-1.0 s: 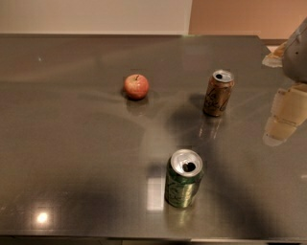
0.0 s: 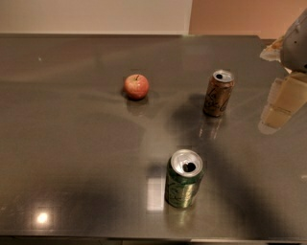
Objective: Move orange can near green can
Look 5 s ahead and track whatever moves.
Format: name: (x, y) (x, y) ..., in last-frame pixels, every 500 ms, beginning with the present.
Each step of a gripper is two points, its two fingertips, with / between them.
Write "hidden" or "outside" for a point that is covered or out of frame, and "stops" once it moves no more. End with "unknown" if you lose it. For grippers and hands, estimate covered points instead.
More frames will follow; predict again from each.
orange soda can: (219, 93) (219, 93) (219, 93) (219, 93) (219, 93) (219, 93) (219, 93) (218, 95) (217, 96) (219, 101) (220, 113)
robot gripper: (264, 132)/(261, 56) (252, 118)/(253, 52) (241, 108)/(247, 50) (233, 102)/(241, 51) (228, 98)/(237, 53) (224, 100)/(233, 57) (223, 103)/(230, 61) (222, 101)/(228, 68) (221, 99)/(225, 76) (224, 105)/(227, 80) (227, 117)/(227, 89)

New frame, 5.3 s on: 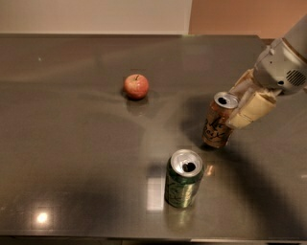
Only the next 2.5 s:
orange soda can: (221, 120) (218, 137) (216, 153) (214, 164) stops
robot gripper: (228, 125)/(226, 96) (227, 142)/(221, 110) (226, 160)/(216, 125) (228, 176)/(212, 133) (239, 190)/(211, 128) (249, 204)/(209, 122)

